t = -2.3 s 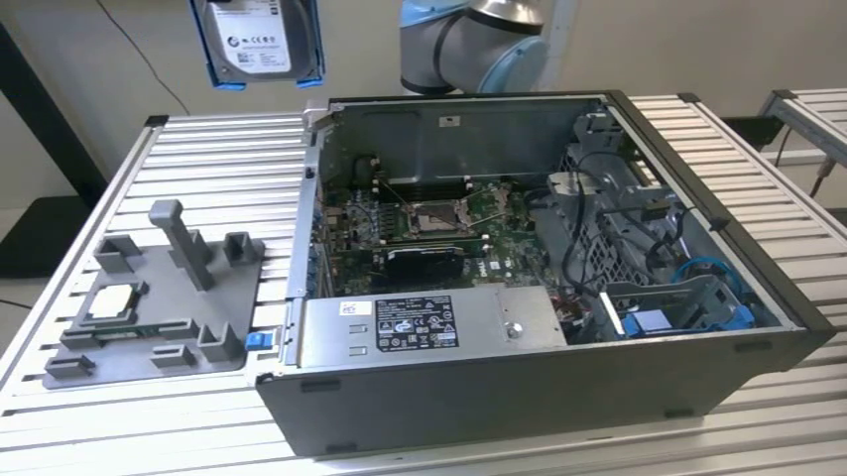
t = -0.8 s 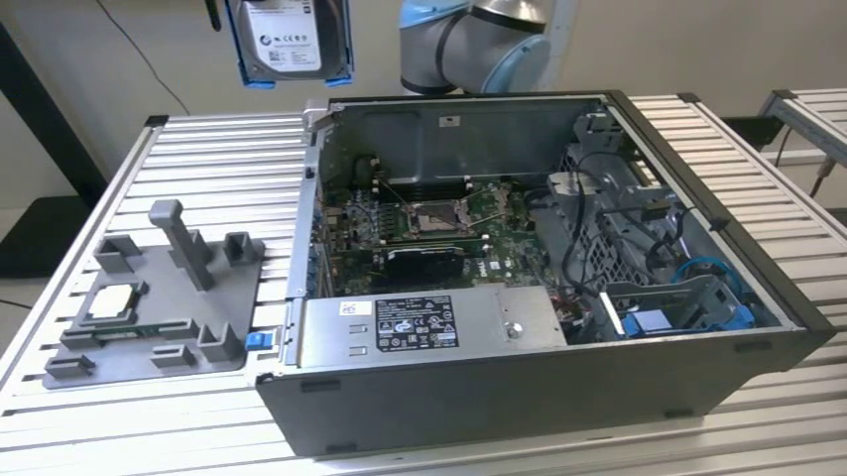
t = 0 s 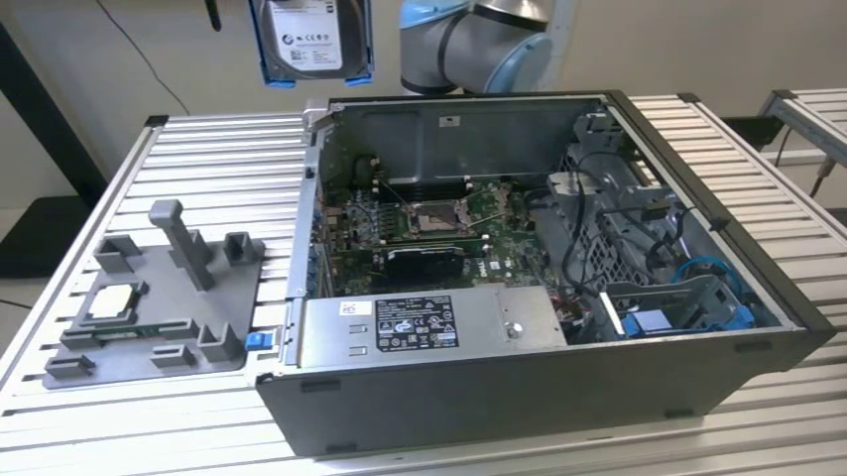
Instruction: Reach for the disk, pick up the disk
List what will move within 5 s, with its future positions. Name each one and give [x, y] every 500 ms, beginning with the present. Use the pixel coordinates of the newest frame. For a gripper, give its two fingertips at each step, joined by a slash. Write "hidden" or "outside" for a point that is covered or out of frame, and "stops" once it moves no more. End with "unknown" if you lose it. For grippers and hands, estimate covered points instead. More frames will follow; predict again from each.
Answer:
hard disk in blue caddy: [311, 9] [324, 8] [338, 8] [356, 7] [373, 6] [390, 5] [404, 5] [419, 4] [432, 4] [444, 3] [456, 3]
gripper: [285, 4]/[285, 4] [299, 3]/[299, 3] [315, 3]/[315, 3] [333, 2]/[333, 2] [351, 2]/[351, 2] [368, 1]/[368, 1] [382, 1]/[382, 1] [396, 0]/[396, 0] outside outside outside

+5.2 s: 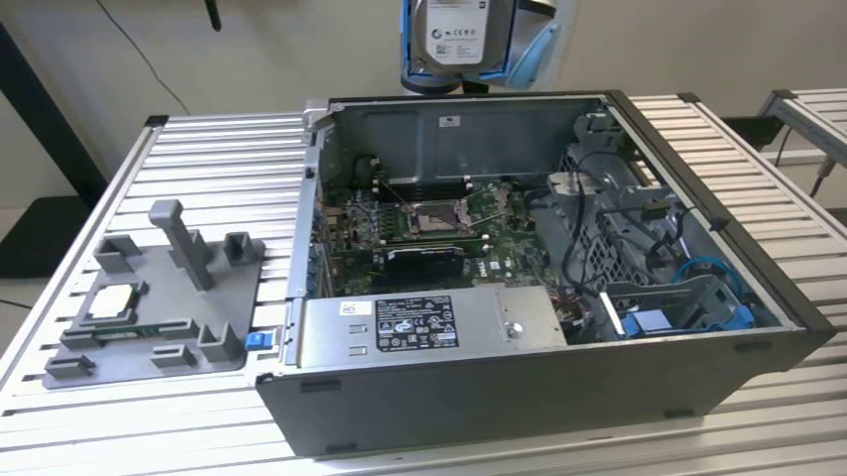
hard disk in blue caddy: [461, 3] [476, 2] [491, 2] [506, 1] [523, 1] [536, 0] [549, 0] [562, 0] [572, 0] [584, 0] [594, 0]

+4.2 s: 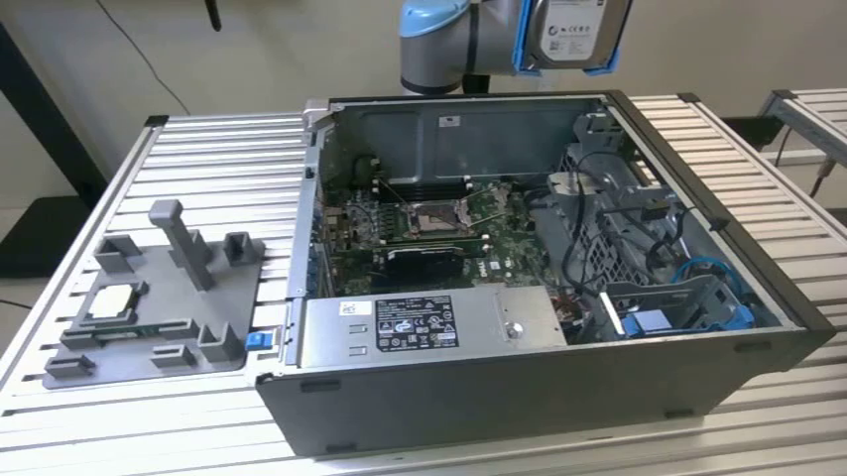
hard disk in blue caddy: [576, 0] [589, 0] [597, 0] [601, 0] [601, 0] [602, 0] [604, 0] [607, 0] stops
gripper: outside outside outside outside outside outside outside outside stops

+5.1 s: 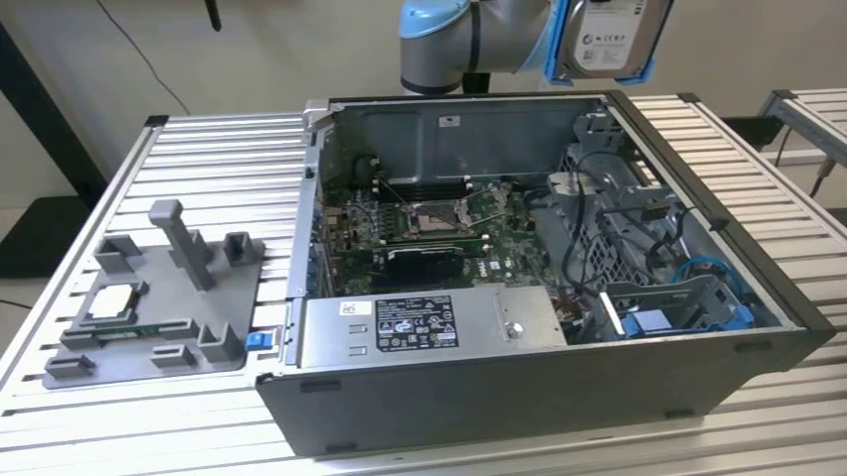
hard disk in blue caddy: [614, 1] [615, 3] [618, 4] [621, 4] [623, 5] [625, 6] [627, 7] [630, 10] [635, 13] [640, 17] [646, 21]
gripper: [595, 4]/[595, 4] [596, 5]/[596, 5] [598, 7]/[598, 7] [599, 8]/[599, 8] [600, 9]/[600, 9] [602, 10]/[602, 10] [603, 11]/[603, 11] [605, 13]/[605, 13] [610, 18]/[610, 18] [616, 23]/[616, 23] [621, 27]/[621, 27]

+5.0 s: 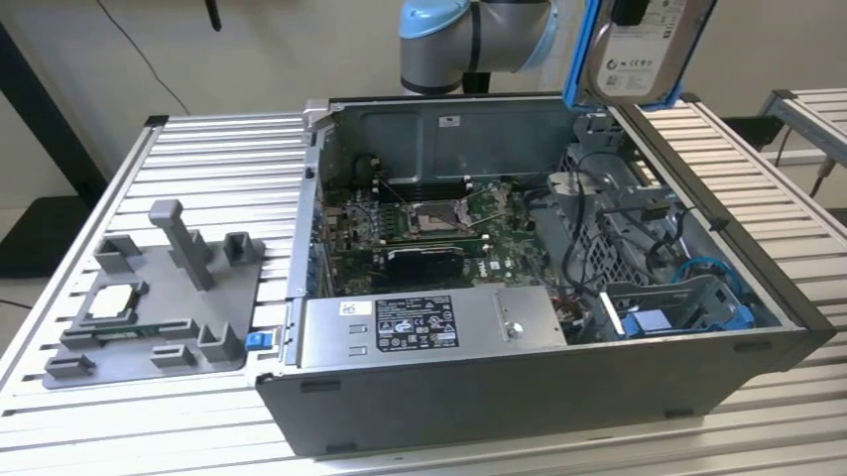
hard disk in blue caddy: [646, 21] [649, 24] [651, 27] [655, 30] [659, 34] [665, 40] [671, 47] [678, 56] [685, 64] [692, 72] [698, 80]
gripper: [621, 27]/[621, 27] [624, 30]/[624, 30] [626, 33]/[626, 33] [628, 35]/[628, 35] [632, 39]/[632, 39] [637, 46]/[637, 46] [644, 55]/[644, 55] [652, 65]/[652, 65] [658, 73]/[658, 73] [664, 81]/[664, 81] [669, 89]/[669, 89]

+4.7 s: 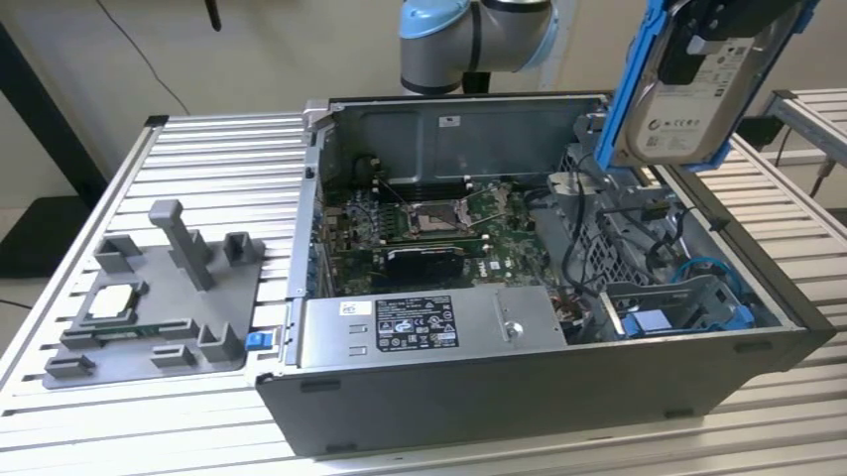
hard disk in blue caddy: [695, 75] [701, 83] [707, 90] [713, 98] [720, 106] [725, 112] [730, 118] [734, 122] [739, 128] [745, 135] [753, 143]
gripper: [666, 84]/[666, 84] [671, 92]/[671, 92] [676, 99]/[676, 99] [682, 107]/[682, 107] [687, 115]/[687, 115] [690, 121]/[690, 121] [694, 126]/[694, 126] [698, 132]/[698, 132] [700, 137]/[700, 137] [706, 147]/[706, 147] [713, 158]/[713, 158]

